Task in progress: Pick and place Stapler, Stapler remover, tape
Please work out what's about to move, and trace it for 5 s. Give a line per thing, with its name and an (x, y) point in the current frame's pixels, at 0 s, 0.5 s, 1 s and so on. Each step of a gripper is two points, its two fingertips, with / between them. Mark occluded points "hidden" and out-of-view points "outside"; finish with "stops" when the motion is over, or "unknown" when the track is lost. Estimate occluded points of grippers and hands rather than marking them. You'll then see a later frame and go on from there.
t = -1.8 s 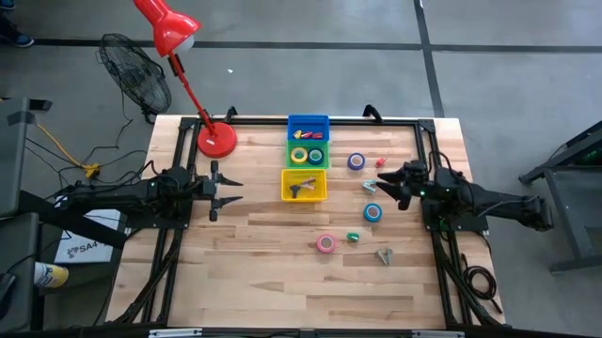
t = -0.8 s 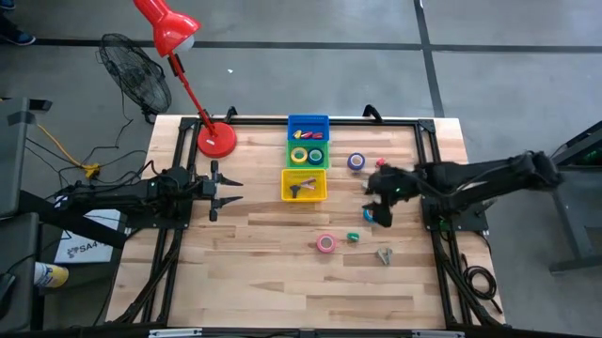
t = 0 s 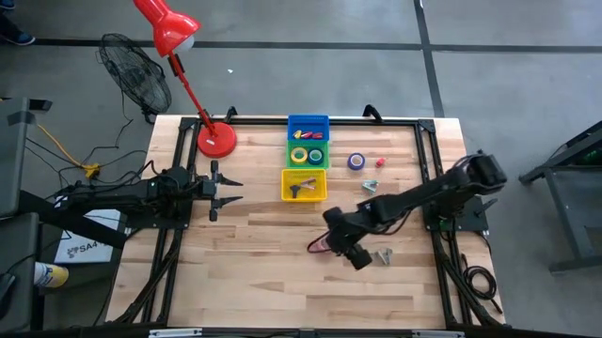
robot's right gripper: (336, 257)/(328, 245) (333, 257)/(325, 245) (334, 255)/(327, 244) (332, 253)/(327, 246) (332, 251)/(330, 247) (323, 235)/(323, 233) (313, 191)/(312, 189) (309, 161)/(309, 159) (307, 153)/(307, 152) (296, 153)/(297, 151) (293, 155)/(294, 154)

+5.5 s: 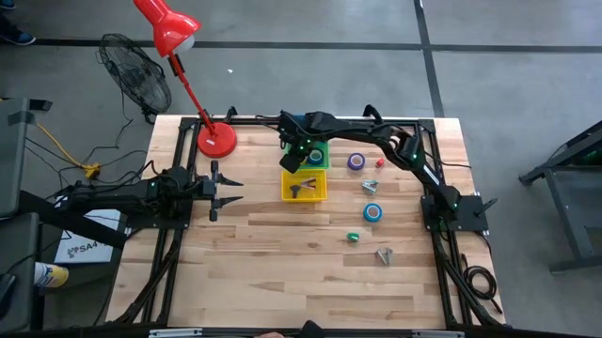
robot's right gripper: (294, 158)/(295, 157) (291, 160)/(294, 156) (295, 156)/(300, 149) (315, 157)/(320, 149) (314, 154)/(319, 146) (310, 151)/(315, 142) (313, 152)/(317, 144) (341, 162)/(347, 155) (349, 168)/(356, 162) stops

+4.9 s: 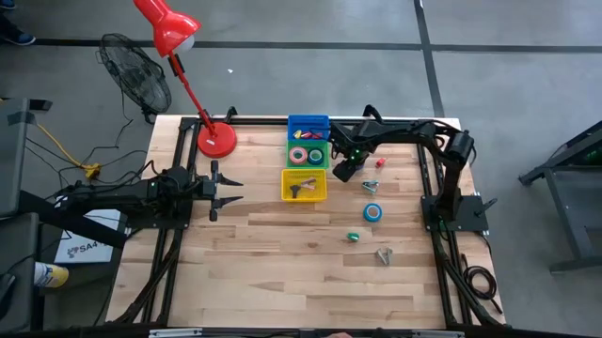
dark purple tape roll: (356, 161) hidden hidden hidden hidden hidden hidden hidden (314, 160) stops
robot's right gripper: (347, 171)/(352, 164) (349, 169)/(349, 168) (345, 164)/(345, 162) (325, 159)/(325, 157) (312, 162)/(313, 161) (311, 162)/(312, 160) (309, 166)/(311, 160) (319, 160)/(323, 151) (340, 169)/(346, 161) (365, 196)/(375, 192) (372, 213)/(382, 210)

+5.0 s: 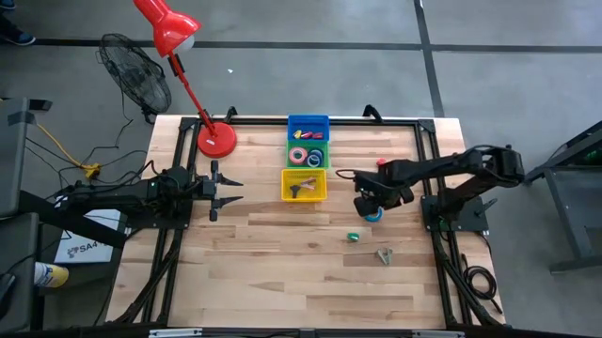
blue tape roll: (373, 212) (373, 212) hidden hidden hidden hidden hidden hidden hidden (308, 142) hidden
robot's right gripper: (372, 213)/(382, 210) (375, 215)/(383, 212) (371, 207)/(372, 206) (343, 156)/(344, 154) (316, 132)/(317, 131) (313, 133)/(314, 132) (311, 141)/(312, 139) (310, 143)/(315, 137) (310, 144)/(315, 136) (316, 139)/(317, 136) (307, 144)/(307, 144)

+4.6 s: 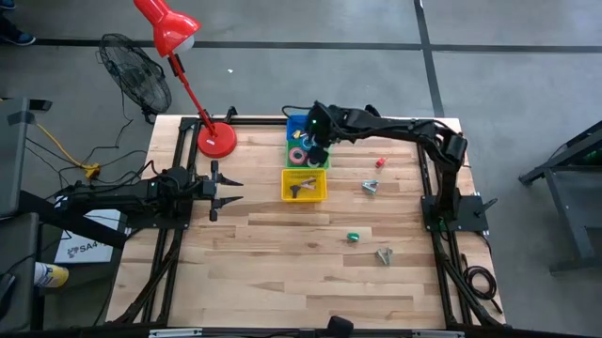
blue tape roll: (308, 142) hidden hidden hidden hidden (311, 147) (313, 149) stops
robot's right gripper: (315, 139)/(316, 138) (307, 146)/(307, 146) (308, 151)/(308, 151) (309, 145)/(309, 145) (317, 132)/(317, 132) (311, 146)/(311, 146) (311, 152)/(311, 152) (341, 155)/(341, 155) (358, 178)/(360, 173) (362, 188)/(367, 176) (367, 190)/(371, 177)

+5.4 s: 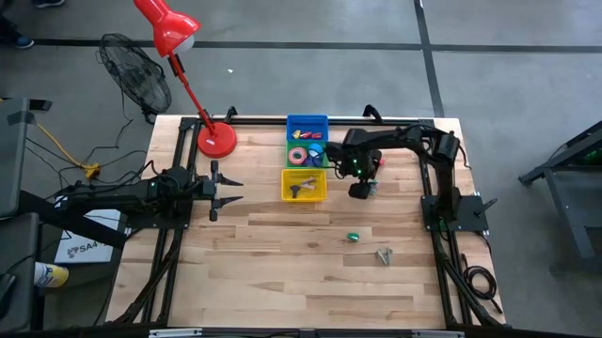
light blue staple remover: (370, 186) hidden hidden hidden hidden hidden hidden hidden (308, 197) stops
robot's right gripper: (369, 193)/(373, 180) (374, 192)/(376, 183) (375, 184)/(376, 180) (339, 184)/(339, 179) (312, 187)/(311, 182) (311, 192)/(310, 186) (308, 197)/(306, 190) (306, 201)/(304, 187) (316, 196)/(315, 181) (341, 196)/(344, 182) (363, 214)/(372, 203)

